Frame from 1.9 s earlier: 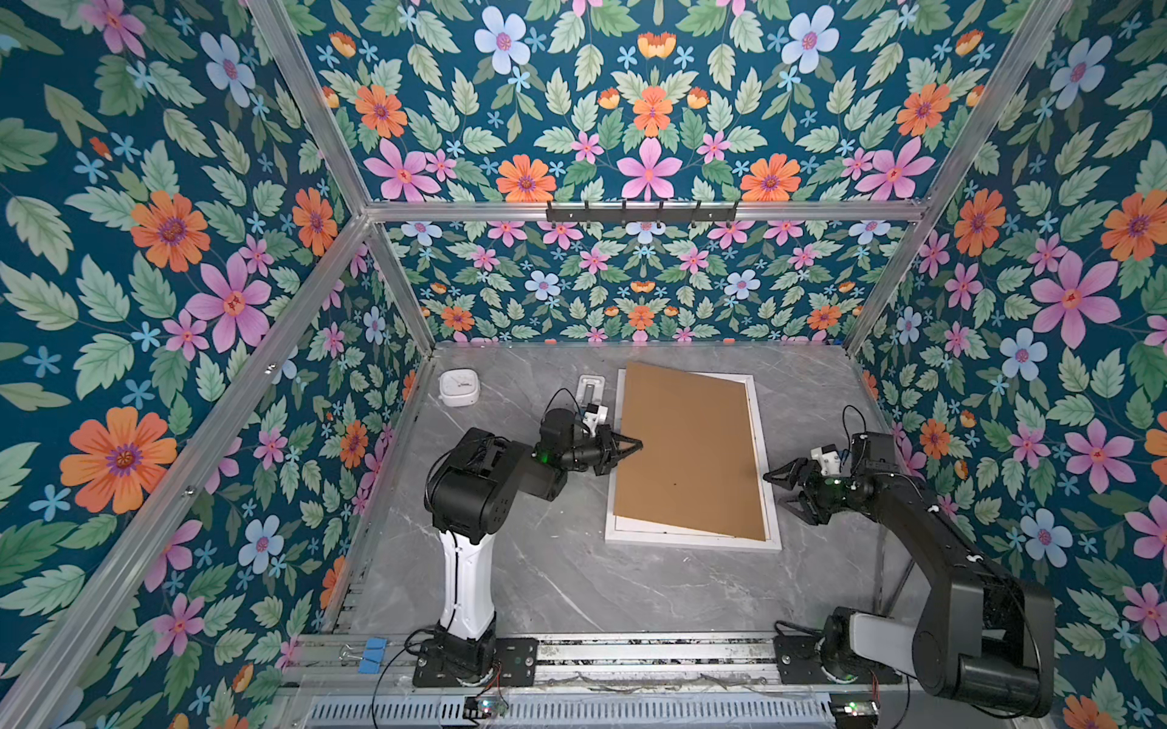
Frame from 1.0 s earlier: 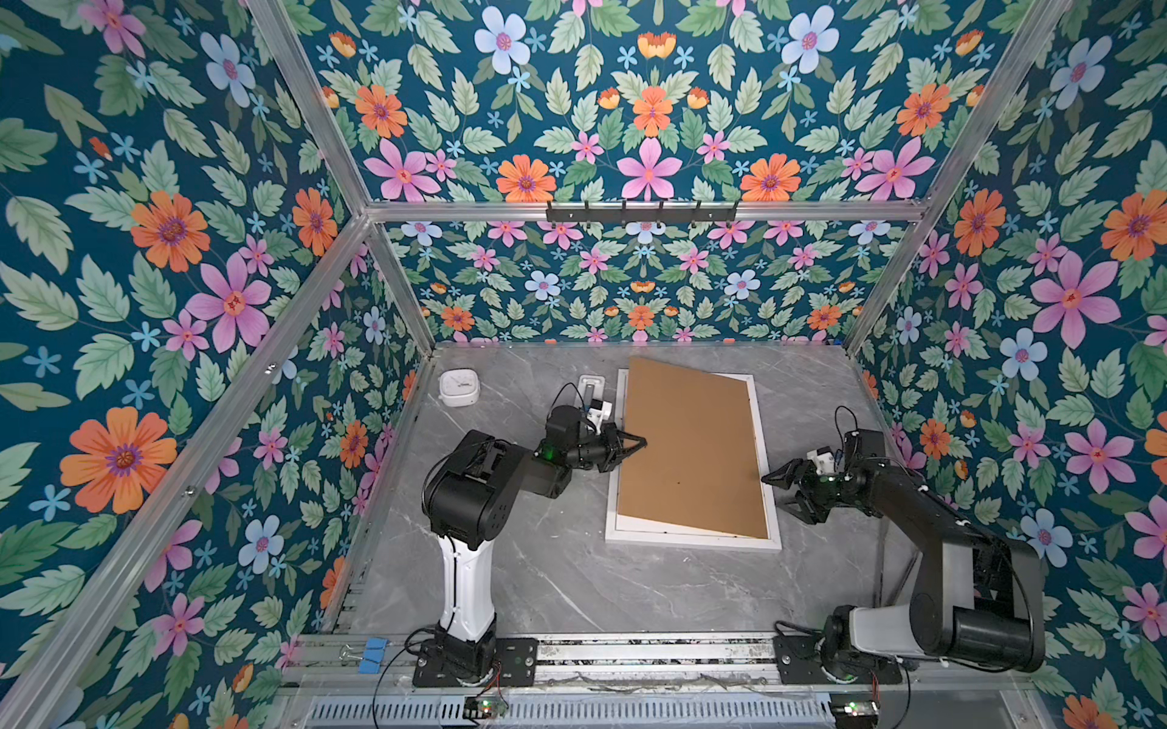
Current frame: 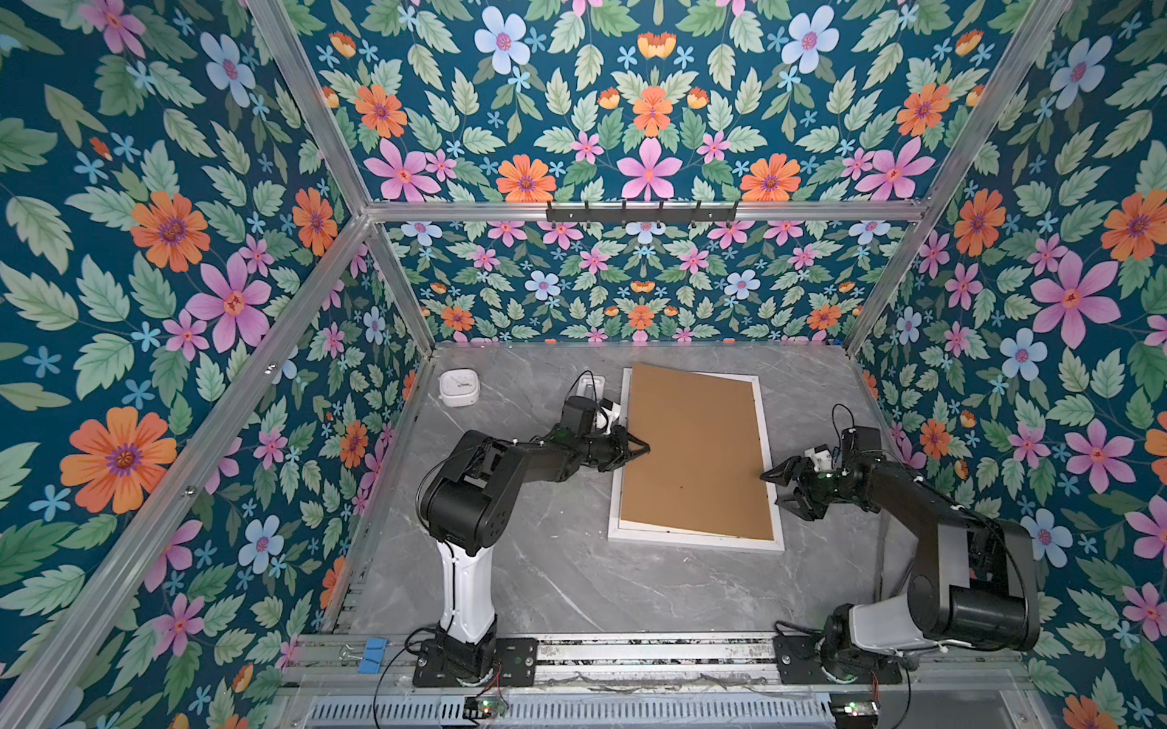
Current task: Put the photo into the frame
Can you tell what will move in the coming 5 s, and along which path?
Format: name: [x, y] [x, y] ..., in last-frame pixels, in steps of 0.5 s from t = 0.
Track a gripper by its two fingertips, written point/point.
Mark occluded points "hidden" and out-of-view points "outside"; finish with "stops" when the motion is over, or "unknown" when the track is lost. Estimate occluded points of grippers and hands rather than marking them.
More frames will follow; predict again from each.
robot's left gripper: [644, 451]/[647, 448] [641, 455]/[646, 451] [633, 459]/[644, 453] [632, 459]/[645, 453] [625, 459]/[642, 453] [624, 459]/[642, 455] [624, 458]/[642, 455] [617, 453]/[638, 450] [592, 462]/[612, 457] [592, 475]/[611, 468] [596, 486]/[614, 480]
robot's right gripper: [762, 477]/[776, 501] [760, 479]/[773, 502] [760, 479]/[773, 502] [760, 479]/[773, 502] [760, 479]/[773, 502] [760, 479]/[773, 503] [759, 479]/[773, 502] [759, 478]/[773, 501] [744, 472]/[763, 491] [696, 503]/[725, 514] [652, 532]/[690, 543]

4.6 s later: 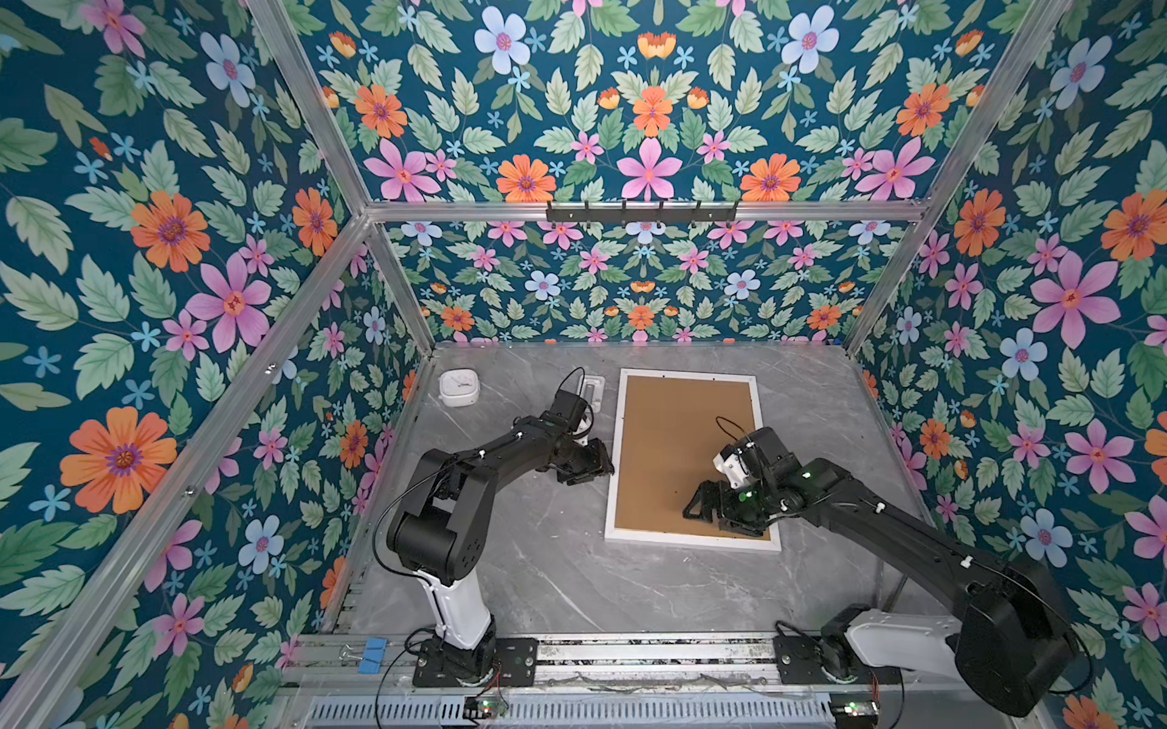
robot's left gripper: [594, 476]/[612, 470] [596, 488]/[614, 482] [595, 492]/[614, 486] [596, 492]/[614, 487] [598, 492]/[614, 487] [601, 453]/[618, 449] [606, 419]/[623, 418] [607, 420]/[623, 419] [612, 421]/[622, 421] [607, 423]/[613, 422] [598, 439]/[604, 438]
robot's right gripper: [684, 515]/[718, 526] [645, 532]/[683, 543] [633, 527]/[670, 539] [630, 522]/[668, 536] [631, 520]/[667, 536] [630, 522]/[665, 538] [627, 521]/[661, 538] [627, 522]/[661, 538] [627, 521]/[661, 537] [626, 517]/[658, 534] [651, 531]/[688, 534]

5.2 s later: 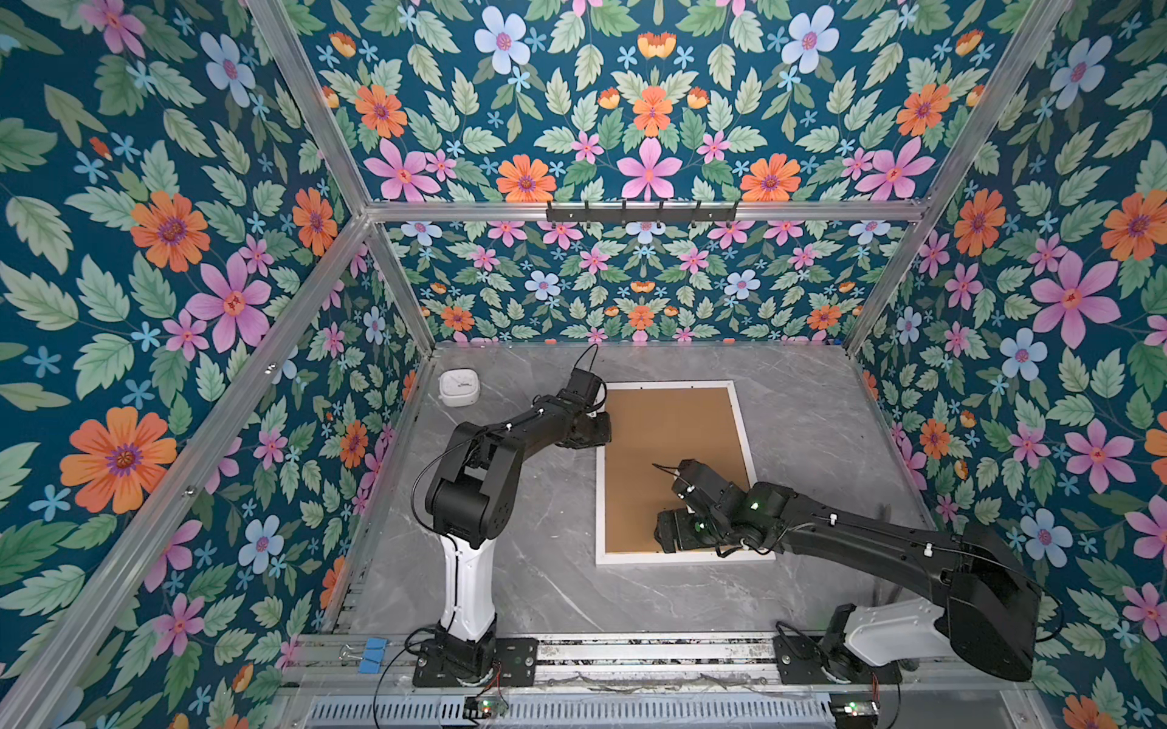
robot's left gripper: [597, 441]/[603, 440] [597, 441]/[603, 440] [597, 441]/[603, 440] [597, 442]/[604, 441] [597, 441]/[604, 440] [597, 442]/[604, 441] [585, 436]/[605, 434] [594, 469]/[614, 465] [602, 496]/[621, 490] stops
robot's right gripper: [657, 536]/[699, 530] [652, 550]/[694, 529] [647, 555]/[689, 532] [646, 550]/[688, 530] [636, 551]/[678, 533] [635, 551]/[677, 534] [652, 535]/[696, 526] [734, 519]/[771, 541] [736, 531]/[767, 558] [736, 527]/[763, 554] [737, 524]/[759, 550]

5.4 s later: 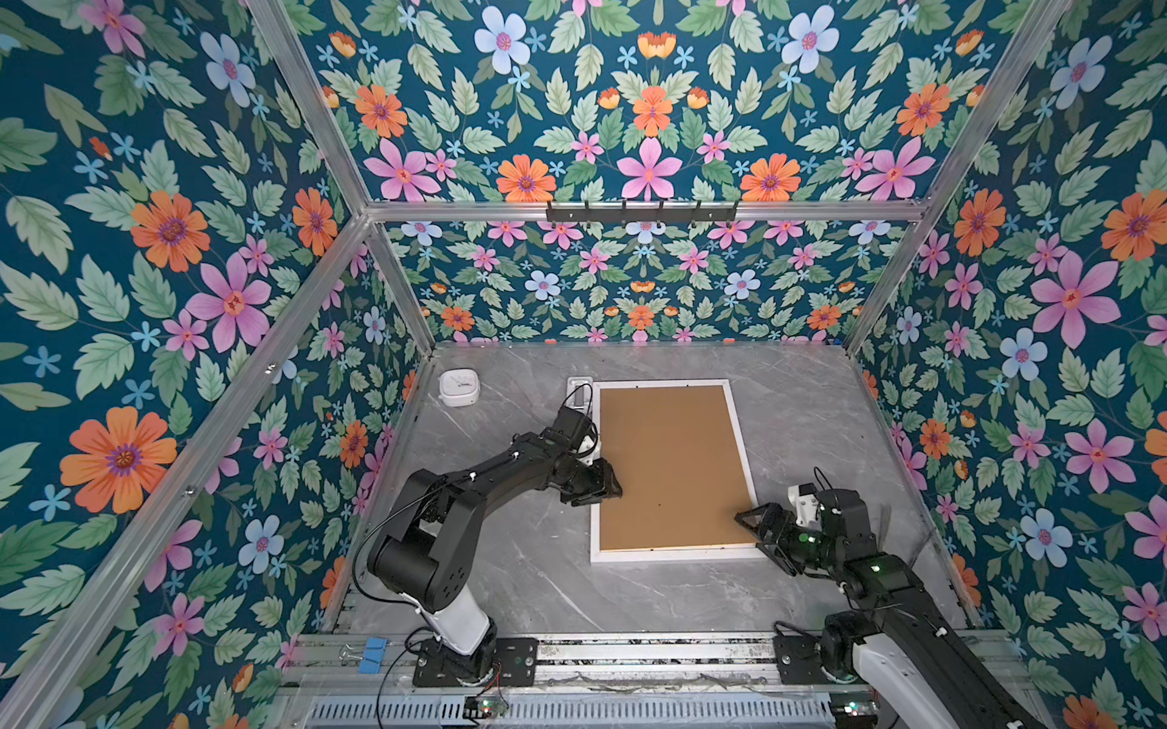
brown backing board: [671, 468] [668, 462] [666, 456] [666, 454] [666, 448] [680, 434] [666, 363] [625, 339] stops
robot's left gripper: [602, 499]/[621, 493] [598, 492]/[616, 486] [586, 518]/[604, 507] [598, 514]/[610, 502] [610, 493]/[612, 490] [622, 462]/[622, 462] [608, 388]/[608, 387] [571, 366]/[571, 366] stops
robot's right gripper: [735, 517]/[754, 542] [737, 511]/[752, 533] [736, 503]/[750, 525] [736, 498]/[749, 520] [739, 493]/[752, 514] [743, 498]/[760, 519] [741, 488]/[765, 505] [714, 496]/[745, 499] [658, 531]/[679, 504] [646, 547]/[656, 518] [646, 551]/[653, 527]

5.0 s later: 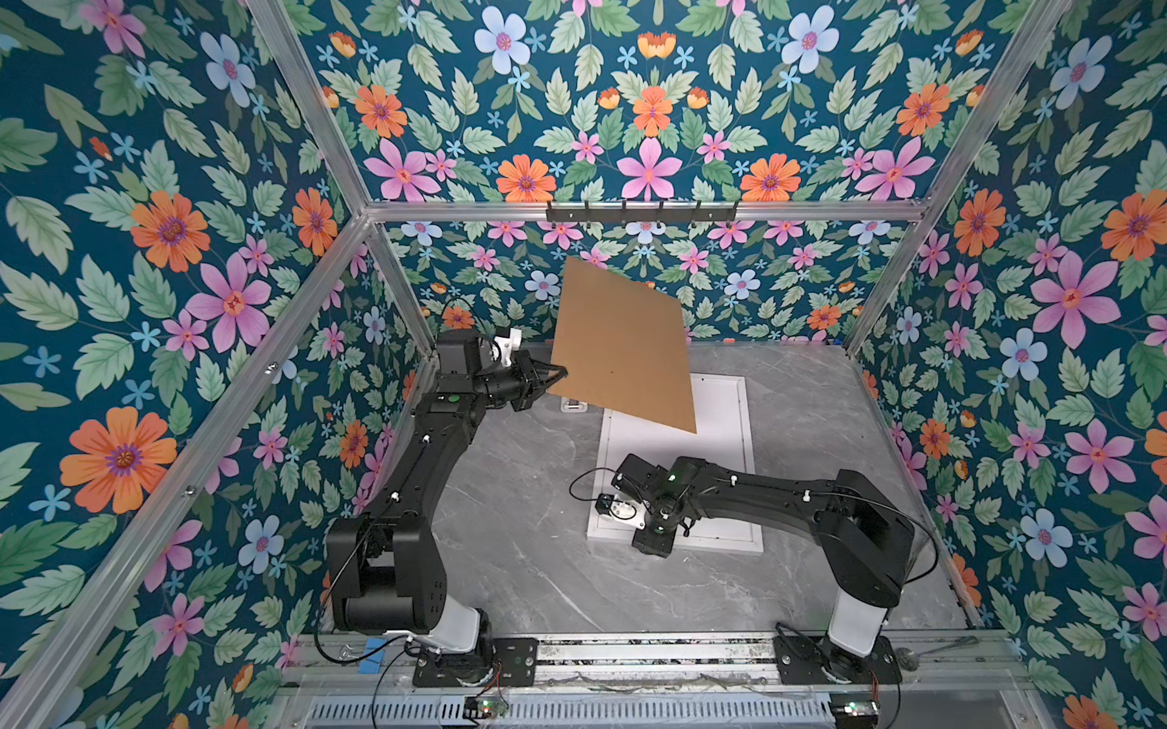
brown backing board: [622, 344] [624, 346] [624, 346] [624, 346] [624, 346] [624, 349] [642, 363] [659, 375] [671, 382] [679, 386] [682, 404]
robot's left gripper: [565, 369]/[565, 369] [565, 372]/[565, 371] [566, 371]/[566, 371] [566, 371]/[566, 371] [566, 371]/[566, 371] [566, 371]/[566, 371] [580, 387]/[581, 386] [594, 395]/[594, 395] [608, 403]/[608, 403] [612, 407]/[612, 407] [585, 439]/[600, 422]
robot's right gripper: [646, 551]/[653, 527] [645, 549]/[651, 526] [645, 547]/[649, 530] [647, 543]/[649, 532] [647, 544]/[650, 530] [646, 530]/[663, 498] [715, 481]/[740, 483] [737, 435]/[744, 459] [729, 413]/[728, 434] [730, 412]/[729, 417] [734, 418]/[734, 419]

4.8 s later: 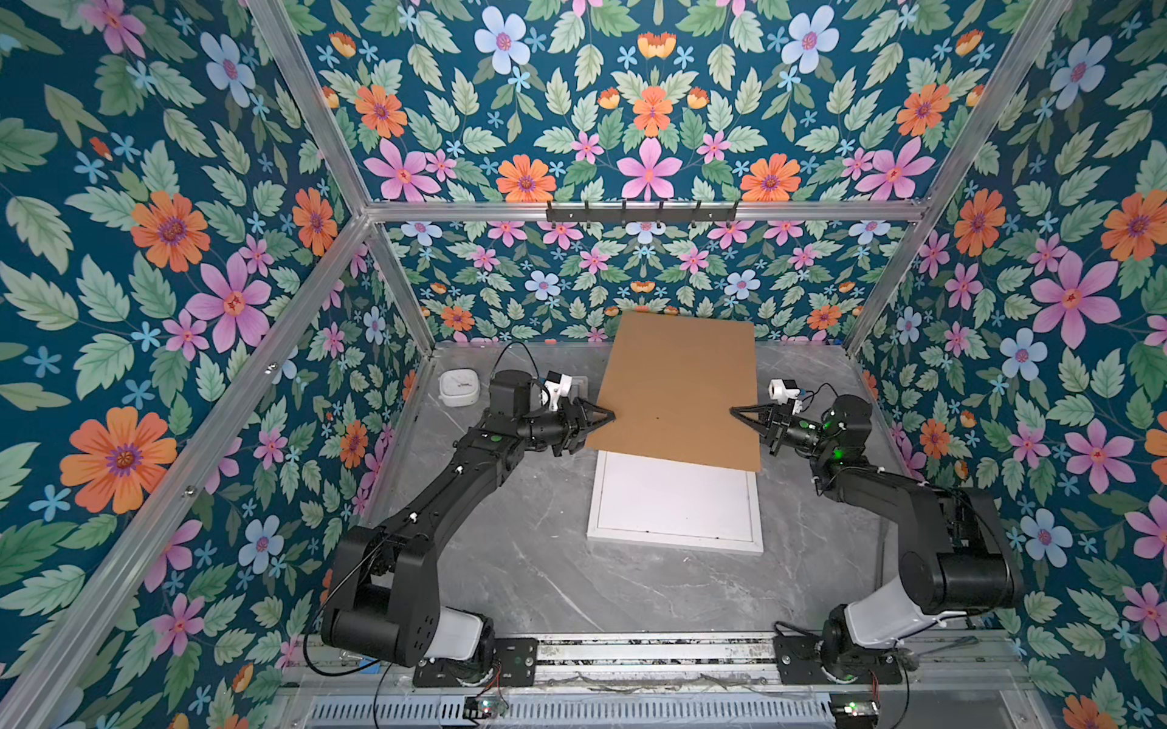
brown backing board: [680, 388] [685, 427] [690, 455] [689, 443] [677, 443] [677, 448] [676, 453] stops
robot's left gripper: [604, 427]/[612, 414] [571, 457]/[590, 441] [572, 468]/[590, 454] [581, 467]/[598, 454] [588, 465]/[605, 454] [593, 466]/[609, 455] stops
robot's right gripper: [733, 410]/[733, 411] [737, 439]/[737, 440] [738, 470]/[739, 471] [735, 454]/[736, 455] [722, 458]/[722, 458] [719, 458]/[727, 470] [724, 465]/[741, 480] [720, 469]/[739, 483] [722, 471]/[748, 487] [721, 468]/[749, 483] [714, 474]/[742, 488]

